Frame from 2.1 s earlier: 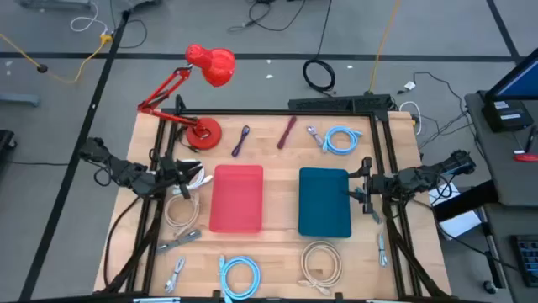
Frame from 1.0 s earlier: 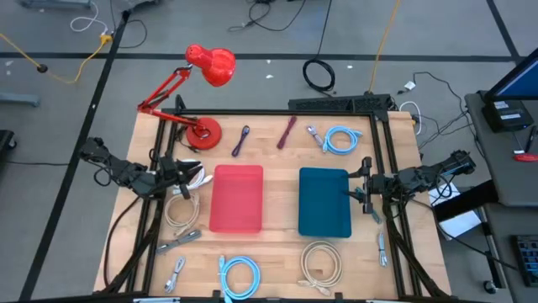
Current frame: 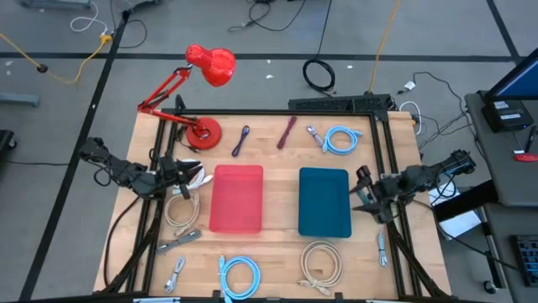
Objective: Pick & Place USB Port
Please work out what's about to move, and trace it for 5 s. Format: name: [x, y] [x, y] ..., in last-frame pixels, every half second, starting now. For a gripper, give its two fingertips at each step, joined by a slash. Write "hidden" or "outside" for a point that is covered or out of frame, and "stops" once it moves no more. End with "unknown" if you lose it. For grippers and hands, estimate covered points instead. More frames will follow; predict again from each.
robot's left gripper: [202, 163]/[204, 167] [193, 148]/[195, 149] [166, 122]/[163, 121] [182, 135]/[182, 140] [208, 141]/[211, 145] [210, 143]/[213, 147] [213, 155]/[215, 160] [219, 171]/[221, 175] [217, 176]/[219, 180] [218, 178]/[220, 182] [218, 172]/[220, 176]
robot's right gripper: [353, 207]/[346, 194] [384, 141]/[373, 140] [378, 128]/[373, 131] [373, 132]/[369, 133] [353, 127]/[362, 116] [317, 143]/[325, 134] [308, 133]/[316, 125] [307, 143]/[313, 135] [309, 137]/[316, 131] [317, 151]/[323, 147] [305, 144]/[305, 144]

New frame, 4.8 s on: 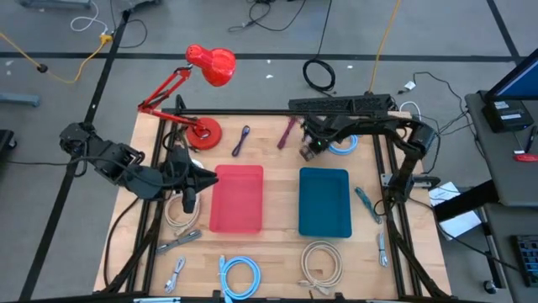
small gray bundled USB cable: hidden [297, 149] [276, 194] [237, 190] [235, 207] [242, 211] [246, 208] [250, 211] [248, 208] [245, 205] [242, 201]
robot's left gripper: [218, 175]/[220, 179] [218, 166]/[220, 171] [215, 160]/[217, 164] [206, 157]/[210, 160] [204, 169]/[207, 173] [204, 171]/[207, 174] [204, 171]/[207, 174] [204, 173]/[206, 176] [203, 174]/[206, 177] [203, 165]/[206, 168] [202, 148]/[206, 151]
robot's right gripper: [314, 150]/[315, 149] [296, 156]/[296, 156] [277, 199]/[277, 199] [231, 192]/[231, 191] [245, 204]/[245, 204] [246, 208]/[245, 207] [252, 203]/[252, 203] [253, 208]/[252, 208] [245, 199]/[241, 196] [235, 182]/[233, 171] [256, 182]/[260, 170]

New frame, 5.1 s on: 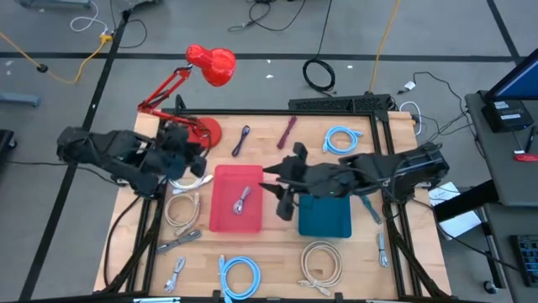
robot's left gripper: [202, 144]/[206, 147] [219, 142]/[223, 145] [273, 144]/[277, 146] [281, 131]/[289, 138] [278, 132]/[286, 139] [281, 133]/[290, 139] [280, 139]/[288, 146] [281, 143]/[289, 149] [276, 141]/[285, 147] [262, 93]/[272, 99] [217, 118]/[228, 127]
robot's right gripper: [260, 184]/[264, 172] [275, 204]/[279, 193] [288, 197]/[293, 186] [296, 191]/[302, 180] [297, 192]/[302, 181] [298, 197]/[304, 186] [299, 201]/[304, 189] [304, 200]/[308, 188] [306, 197]/[310, 185] [307, 151]/[315, 142] [281, 130]/[287, 126]

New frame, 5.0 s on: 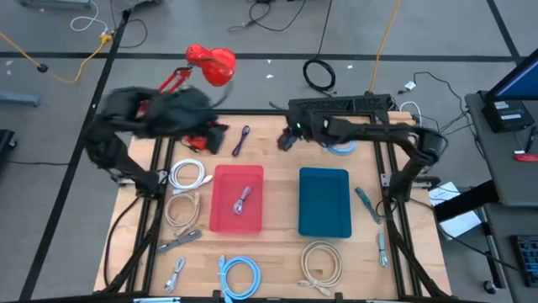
maroon bundled USB cable: [287, 132] [287, 132] [287, 132] [286, 132] [279, 147] [275, 170] [281, 175] stops
robot's left gripper: [217, 118]/[228, 127] [205, 119]/[215, 128] [202, 126]/[211, 135] [202, 130]/[211, 140] [202, 130]/[211, 140] [201, 131]/[210, 141] [204, 138]/[212, 149] stops
robot's right gripper: [281, 130]/[287, 126] [270, 123]/[270, 123] [283, 125]/[283, 125] [285, 136]/[285, 136] [286, 158]/[286, 158] [281, 176]/[281, 176] [276, 164]/[276, 163] [289, 167]/[286, 158] [291, 176]/[287, 168] [286, 178]/[282, 170] [284, 184]/[281, 176]

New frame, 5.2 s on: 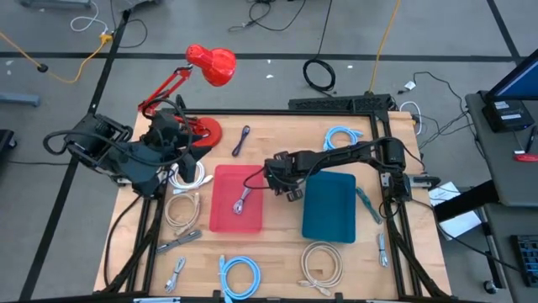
robot's left gripper: [203, 137]/[212, 147] [203, 138]/[212, 148] [202, 139]/[211, 150] [201, 137]/[209, 148] [199, 141]/[207, 153] [201, 148]/[209, 160] [201, 147]/[210, 158] stops
robot's right gripper: [283, 184]/[281, 176] [282, 186]/[280, 179] [279, 187]/[279, 186] [276, 183]/[276, 183] [279, 171]/[283, 168] [262, 162]/[270, 158] [245, 166]/[252, 163] [232, 163]/[236, 162] [232, 106]/[227, 110] [270, 131]/[278, 130] [275, 163]/[284, 160]

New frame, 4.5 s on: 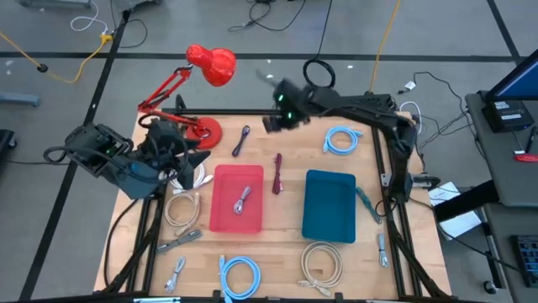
maroon bundled USB cable: [277, 173] [277, 174] [277, 175] [280, 175] [286, 163] [249, 155] hidden hidden hidden hidden hidden
robot's right gripper: [270, 131]/[278, 130] [275, 163]/[284, 160] [271, 168]/[280, 164] [281, 170]/[284, 169] [281, 155]/[281, 154] [246, 131]/[246, 130] [243, 179]/[243, 179] [243, 207]/[242, 206] [240, 207]/[240, 207] [233, 194]/[233, 194] [231, 190]/[230, 185]

